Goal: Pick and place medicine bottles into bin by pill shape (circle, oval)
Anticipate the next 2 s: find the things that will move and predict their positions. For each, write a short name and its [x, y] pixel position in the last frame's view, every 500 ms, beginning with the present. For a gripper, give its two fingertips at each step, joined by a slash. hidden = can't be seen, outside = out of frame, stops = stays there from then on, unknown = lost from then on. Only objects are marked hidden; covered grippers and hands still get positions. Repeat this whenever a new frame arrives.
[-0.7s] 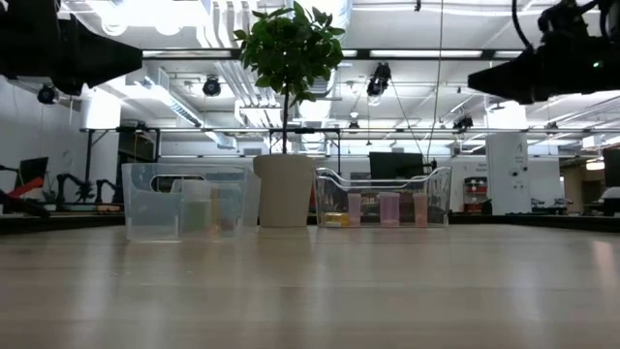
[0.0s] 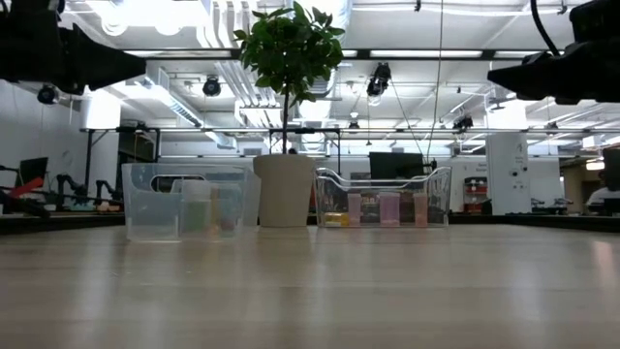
robot's left gripper: [144, 72]/[144, 69] [145, 77]/[145, 76] [147, 81]/[146, 82] stops

